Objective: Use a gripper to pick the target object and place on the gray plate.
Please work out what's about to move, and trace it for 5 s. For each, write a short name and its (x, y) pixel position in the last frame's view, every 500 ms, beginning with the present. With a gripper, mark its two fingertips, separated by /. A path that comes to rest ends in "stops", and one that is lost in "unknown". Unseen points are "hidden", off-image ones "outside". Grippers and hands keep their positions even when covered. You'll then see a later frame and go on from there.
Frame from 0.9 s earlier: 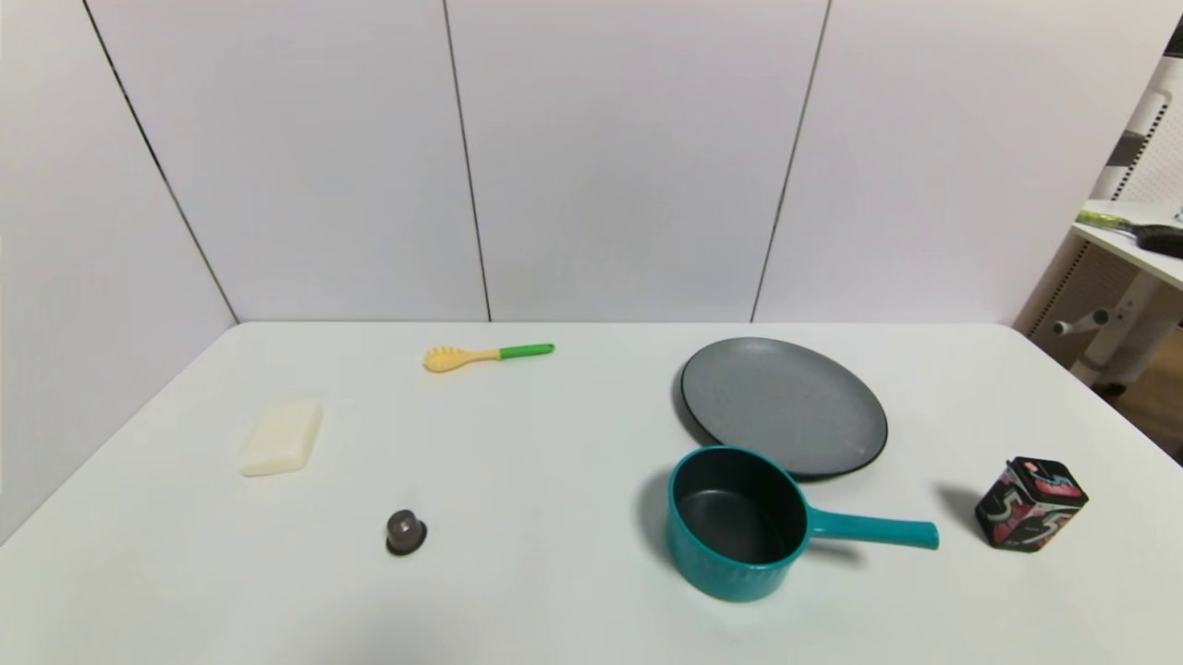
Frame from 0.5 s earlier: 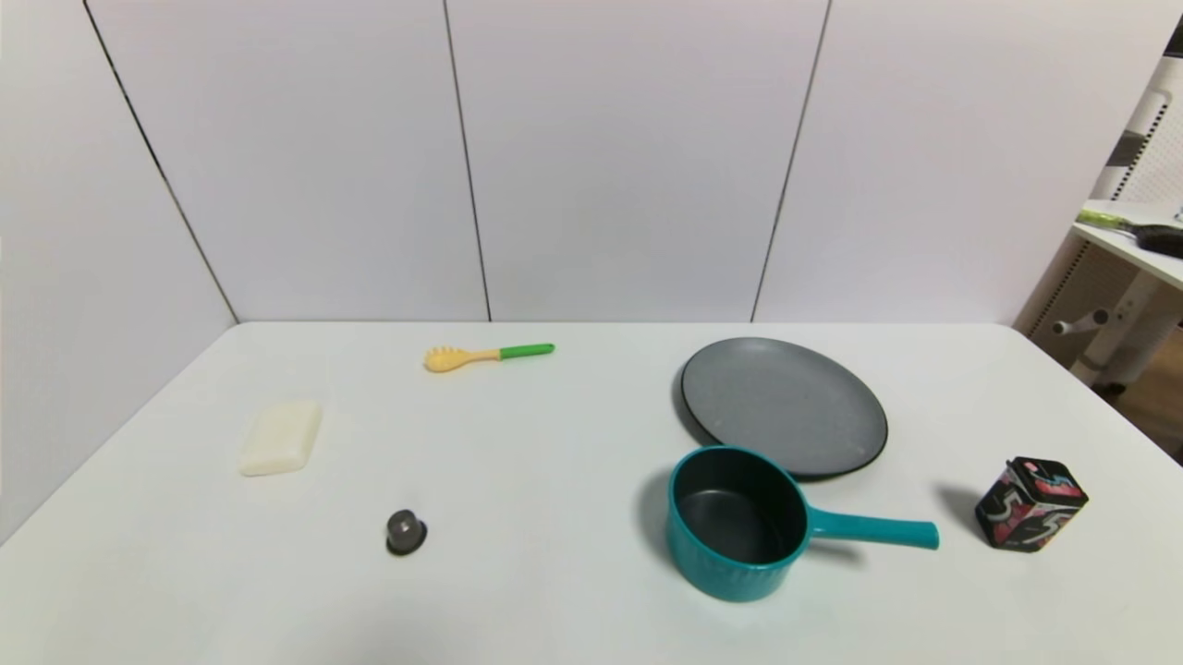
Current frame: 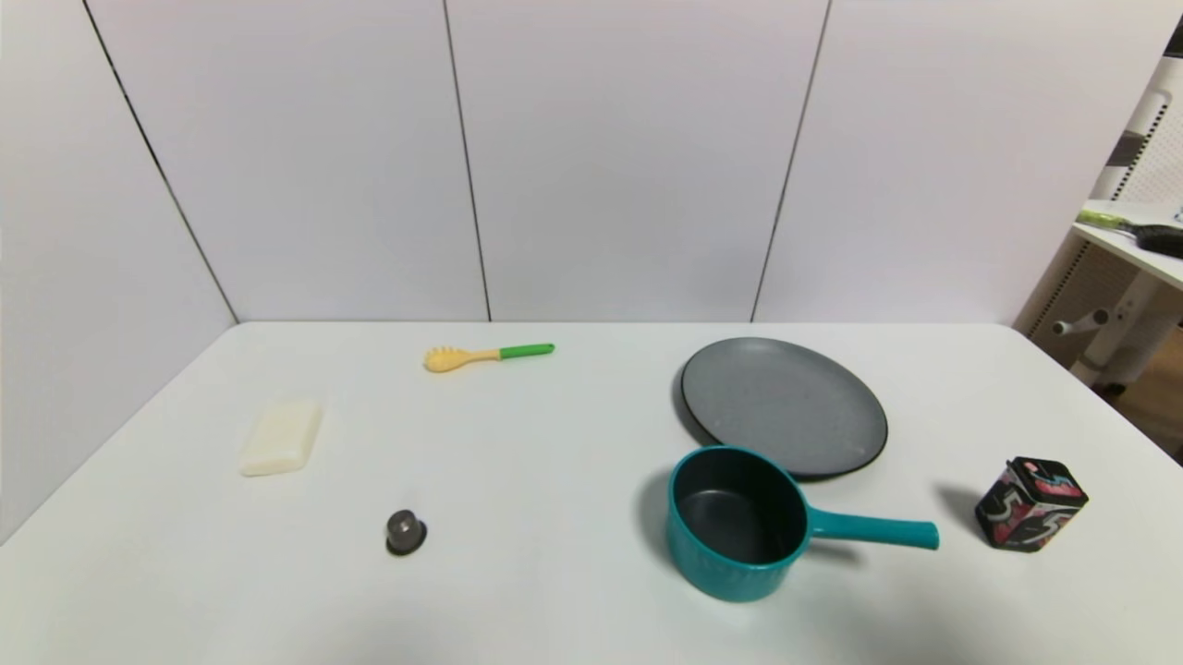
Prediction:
teal saucepan: (758, 523) (758, 523) (758, 523) (756, 525) (754, 529) (751, 533) (749, 477) (769, 349) (780, 324) (786, 352) (786, 364)
robot's right gripper: outside (1016, 147)/(1099, 97) (730, 403)/(796, 300) (718, 599)/(760, 485) (697, 632)/(736, 526) (687, 610)/(716, 528) (696, 530)/(699, 524) (720, 366)/(724, 361) (742, 353)/(745, 348) (754, 403)/(765, 377) (755, 377)/(787, 327)

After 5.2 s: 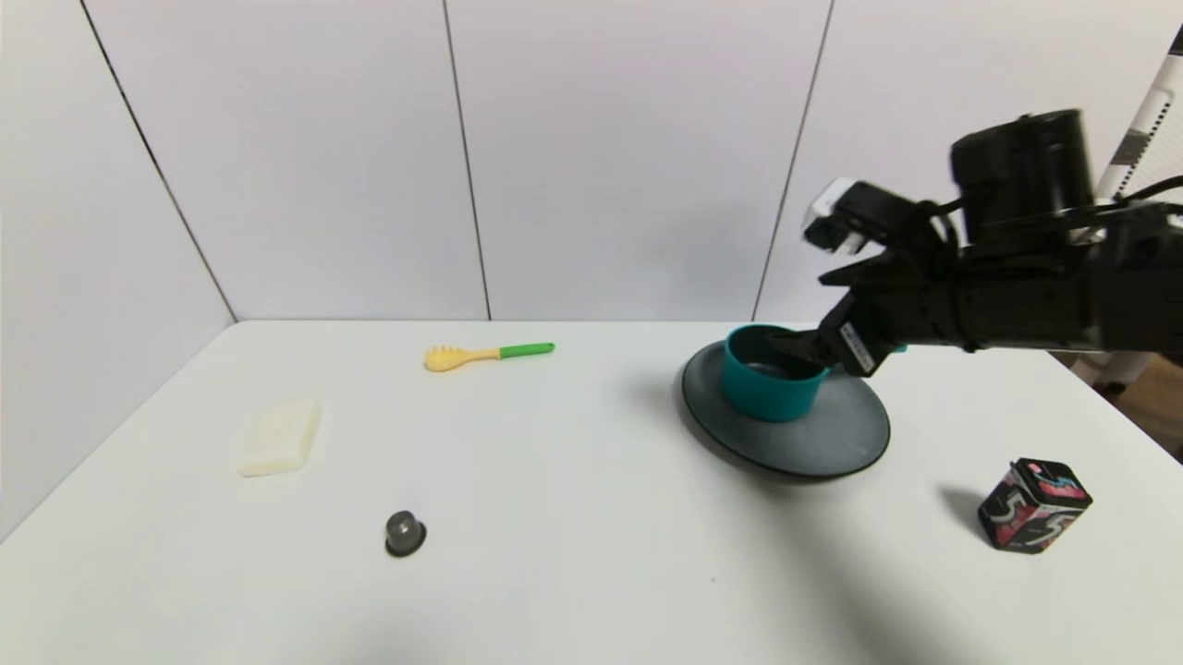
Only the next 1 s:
robot's right gripper: (780, 334)/(828, 278) (1010, 359)/(1109, 295) (1148, 653)/outside

